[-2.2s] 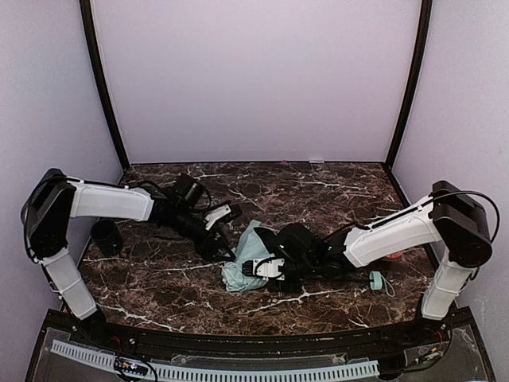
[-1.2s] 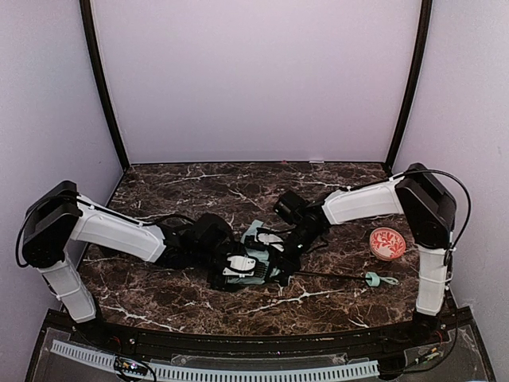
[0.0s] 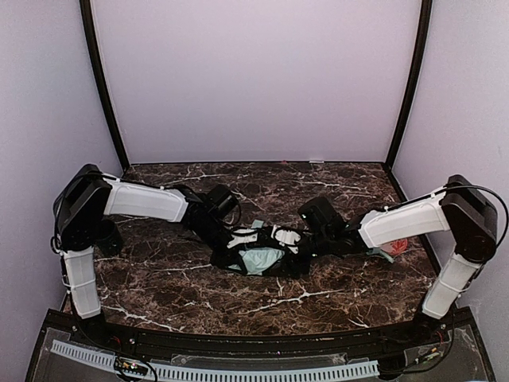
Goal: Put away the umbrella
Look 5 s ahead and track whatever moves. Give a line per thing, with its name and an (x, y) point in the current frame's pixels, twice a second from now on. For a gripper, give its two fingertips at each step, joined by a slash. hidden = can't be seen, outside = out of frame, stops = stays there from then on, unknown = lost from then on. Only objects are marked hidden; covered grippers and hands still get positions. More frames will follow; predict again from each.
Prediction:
robot's left gripper: (246, 267)/(244, 275) (243, 262)/(241, 277) (227, 230)/(231, 256) (247, 230)/(249, 249) (270, 252)/(268, 270) (250, 236)/(247, 271) (247, 243)/(247, 274) (248, 255)/(248, 263) stops
robot's right gripper: (271, 273)/(276, 253) (268, 271)/(269, 263) (274, 266)/(276, 259) (274, 266)/(275, 258) (274, 265)/(276, 256) (274, 265)/(275, 255) (273, 266)/(273, 256) (270, 267)/(272, 248) (287, 251)/(292, 233) (275, 244)/(284, 241) (298, 226)/(298, 226)

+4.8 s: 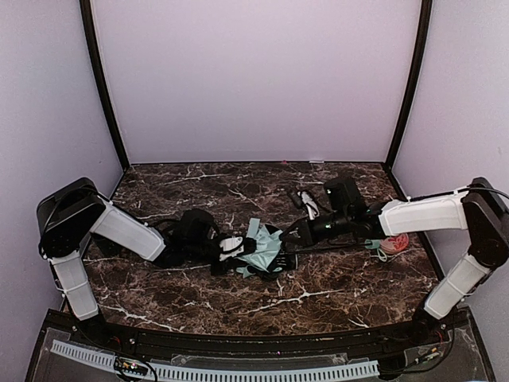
mint green folding umbrella: (275, 251) (275, 251) (276, 251) (276, 251) (276, 252) (273, 254) (275, 251) (276, 214) (277, 197) (285, 186) (289, 176)
robot's left gripper: (247, 255)/(247, 263) (248, 254)/(249, 262) (249, 256)/(250, 263) (249, 256)/(250, 264) (250, 256)/(250, 264) (247, 251)/(248, 269) (224, 229)/(233, 259) (227, 216)/(239, 238) (246, 217)/(247, 219) (245, 223)/(250, 247) (239, 223)/(243, 258)
robot's right gripper: (281, 237)/(281, 237) (278, 228)/(278, 228) (279, 241)/(279, 241) (292, 218)/(304, 210) (263, 255)/(271, 239) (262, 269)/(270, 250) (264, 254)/(267, 249) (271, 207)/(274, 201) (268, 198)/(271, 191) (278, 182)/(280, 175) (290, 173)/(291, 165)

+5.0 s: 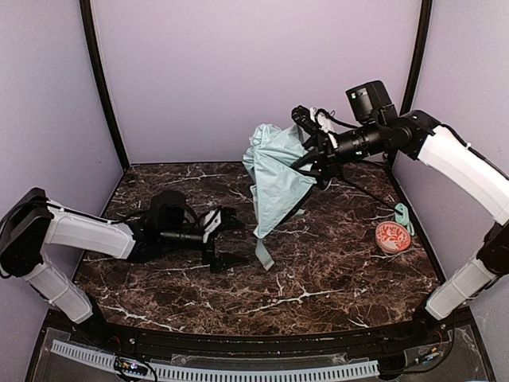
mint green folding umbrella: (289, 175) (297, 156) (306, 146) (305, 143) (304, 154) (301, 157) (301, 159) (302, 162) (297, 199) (283, 253) (276, 274)
robot's left gripper: (245, 226)/(248, 261) (259, 226)/(259, 227) (227, 220)/(227, 220) (229, 217)/(236, 236) (230, 209)/(236, 252) (258, 217)/(261, 245) (265, 245)/(265, 245) (239, 223)/(239, 224) (257, 200)/(257, 201) (262, 215)/(262, 215) (261, 226)/(261, 226)
robot's right gripper: (290, 170)/(291, 162) (294, 146)/(296, 138) (314, 143)/(318, 138) (312, 131)/(316, 125) (313, 142)/(313, 133) (309, 145)/(308, 134) (308, 147)/(308, 136) (316, 148)/(317, 139) (296, 211)/(293, 201) (275, 279)/(272, 271) (270, 299)/(268, 292)

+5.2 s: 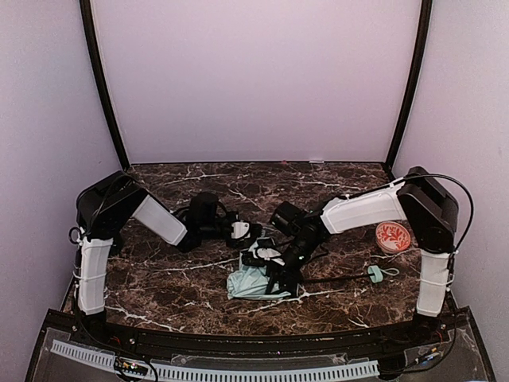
robot's left gripper: (260, 226)/(260, 228) (212, 170)/(225, 196) (236, 208)/(241, 240) (254, 277)/(245, 312) (254, 280)/(251, 298) (254, 287)/(253, 298) (254, 288)/(252, 298) (254, 289)/(252, 297) (245, 275)/(245, 296) (217, 250)/(221, 279) (238, 267)/(233, 298)
robot's right gripper: (269, 299)/(267, 293) (268, 303)/(267, 299) (265, 300)/(266, 297) (265, 298)/(265, 296) (267, 292)/(268, 289) (286, 237)/(289, 225) (280, 295)/(282, 271) (273, 298)/(273, 275) (266, 291)/(266, 277) (259, 288)/(260, 278) (255, 290)/(255, 285)

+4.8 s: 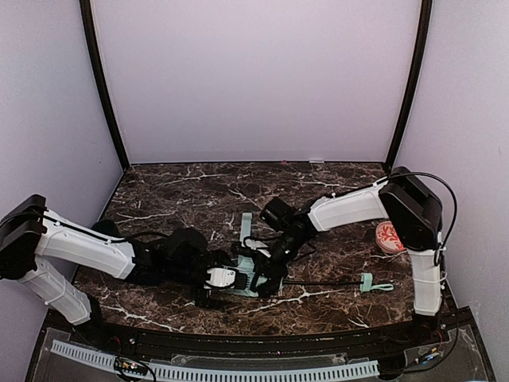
robot's left gripper: (235, 266)/(230, 302) (237, 277)/(236, 288) (247, 281)/(246, 291) (248, 283)/(247, 291) (245, 287)/(245, 294) (237, 278)/(237, 295) (223, 226)/(238, 237) (236, 232)/(250, 244) (248, 247)/(248, 247) (260, 225)/(260, 225) (266, 232)/(266, 232)
robot's right gripper: (255, 291)/(255, 284) (255, 285)/(255, 281) (272, 254)/(275, 244) (276, 292)/(277, 261) (265, 302)/(262, 273) (256, 292)/(254, 279) (256, 291)/(255, 279) (256, 290)/(255, 279) (256, 290)/(255, 278) (260, 285)/(259, 276) (262, 285)/(262, 285)

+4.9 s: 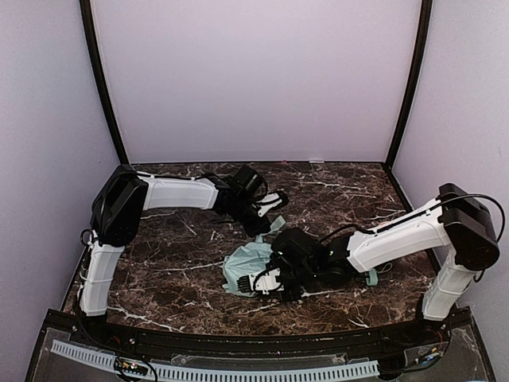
robot's left gripper: (267, 230)/(267, 230) (253, 218)/(265, 240) (237, 210)/(237, 248) (254, 249)/(249, 284) (258, 262)/(254, 280) (258, 273)/(257, 279) (251, 277)/(251, 281) (247, 270)/(246, 277) (246, 255)/(239, 293) (247, 263)/(242, 297) (249, 275)/(246, 291)
robot's right gripper: (261, 289)/(261, 288) (262, 284)/(262, 283) (263, 283)/(263, 282) (267, 282)/(267, 281) (277, 290)/(278, 278) (282, 264)/(283, 240) (275, 278)/(275, 253) (269, 273)/(269, 270) (267, 280)/(266, 279) (266, 280)/(266, 279) (273, 246)/(277, 240)

